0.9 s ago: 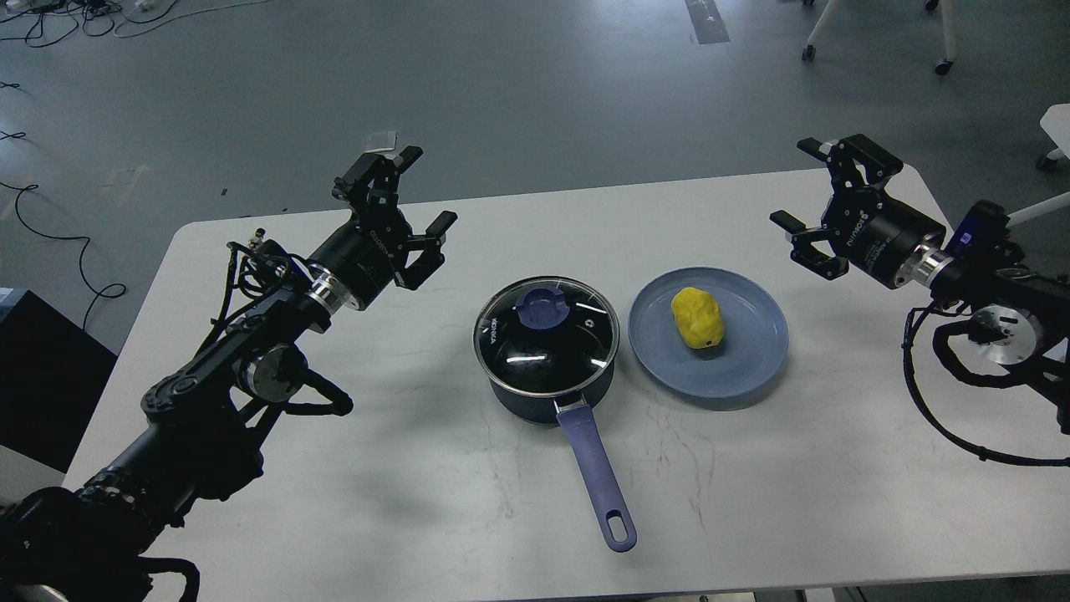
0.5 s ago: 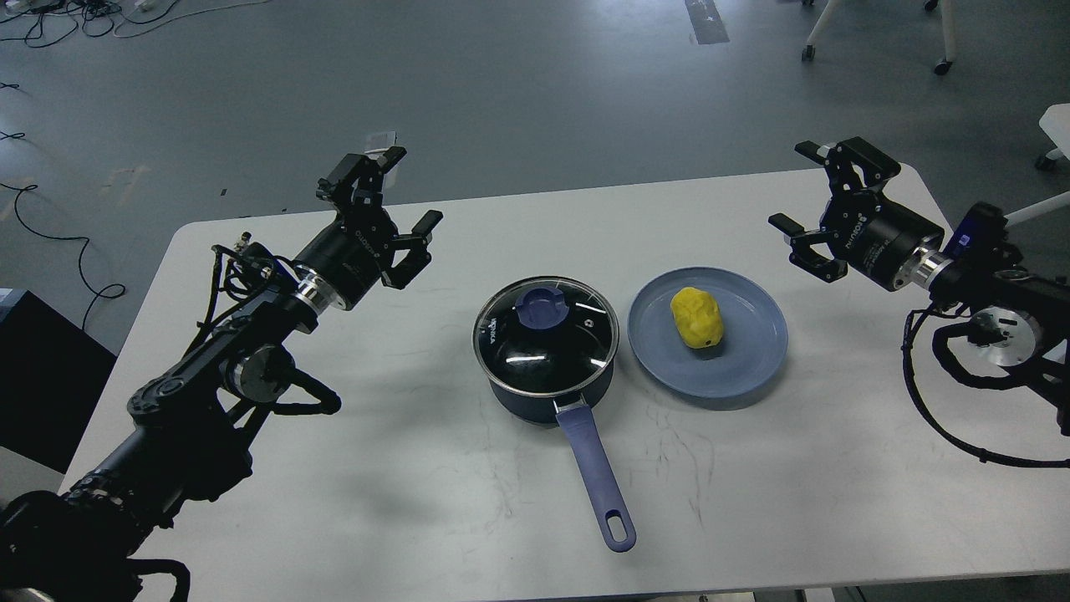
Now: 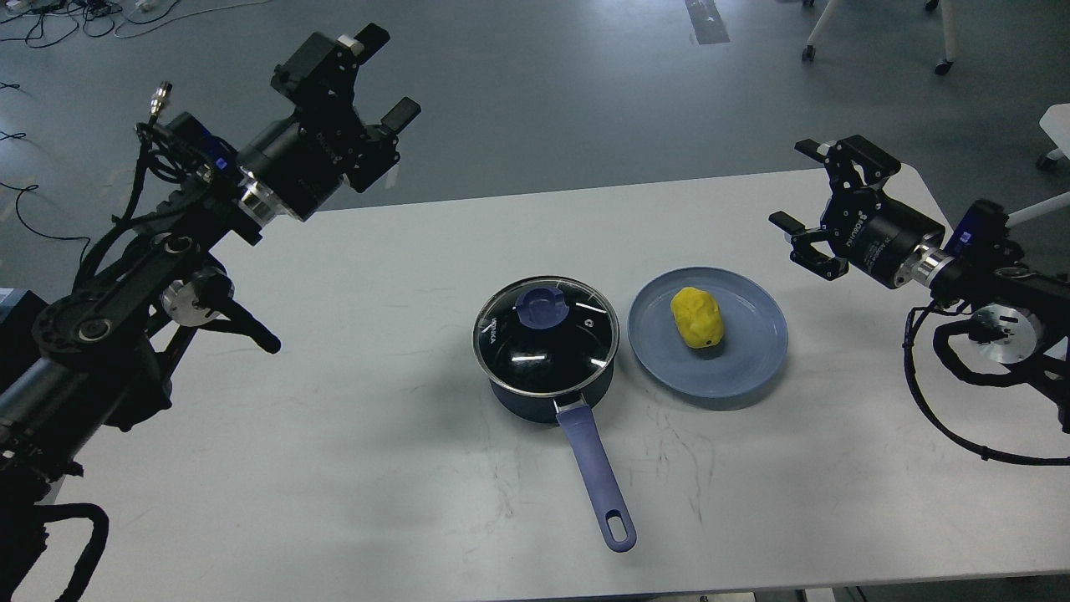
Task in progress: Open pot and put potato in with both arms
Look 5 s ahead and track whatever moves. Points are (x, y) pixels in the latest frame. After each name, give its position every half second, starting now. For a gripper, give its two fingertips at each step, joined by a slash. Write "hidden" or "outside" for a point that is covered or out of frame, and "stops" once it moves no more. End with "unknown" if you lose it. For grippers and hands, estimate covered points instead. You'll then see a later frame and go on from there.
glass lid with blue knob: (545, 336) (545, 336) (545, 336) (545, 336) (545, 336) (515, 334) (360, 337) (265, 367) (271, 384) (278, 399) (279, 403)
robot's left gripper: (387, 18)/(418, 87) (630, 263)/(587, 226) (601, 316)/(562, 267) (580, 330)/(541, 286) (577, 327)/(550, 295) (568, 310)/(554, 294) (403, 257)/(386, 241) (287, 345)/(266, 331) (294, 370)/(270, 358) (301, 386)/(251, 361) (306, 233)/(268, 251)
robot's right gripper: (804, 142)/(777, 209) (805, 143)/(778, 210) (808, 141)/(781, 208) (808, 140)/(780, 207) (807, 139)/(779, 207) (803, 138)/(775, 205) (807, 136)/(778, 204) (810, 140)/(782, 207) (810, 143)/(782, 210) (813, 142)/(786, 209) (825, 130)/(796, 199)

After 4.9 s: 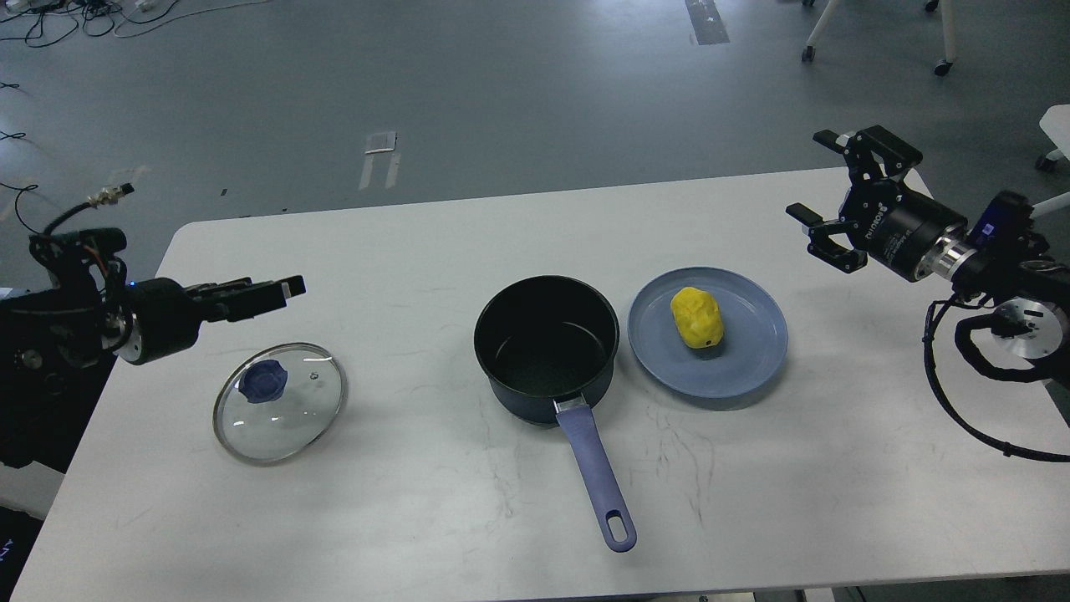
yellow potato: (697, 318) (697, 318) (697, 318) (697, 318) (697, 318) (697, 318) (697, 318) (700, 316) (633, 278) (579, 295) (571, 334)
robot's left gripper: (301, 287)/(253, 286) (293, 37)/(327, 111) (327, 78)/(372, 144) (333, 79)/(377, 145) (330, 77)/(375, 143) (327, 75)/(373, 141) (326, 76)/(372, 142) (323, 75)/(368, 141) (308, 70)/(356, 137) (301, 66)/(350, 134) (300, 63)/(349, 131)
robot's right gripper: (823, 134)/(794, 202) (815, 125)/(785, 196) (775, 168)/(787, 224) (724, 262)/(779, 248) (707, 312)/(756, 279) (679, 328)/(728, 301) (683, 333)/(728, 308) (692, 316)/(708, 307) (661, 249)/(679, 241) (548, 310)/(572, 294) (544, 314)/(591, 285)

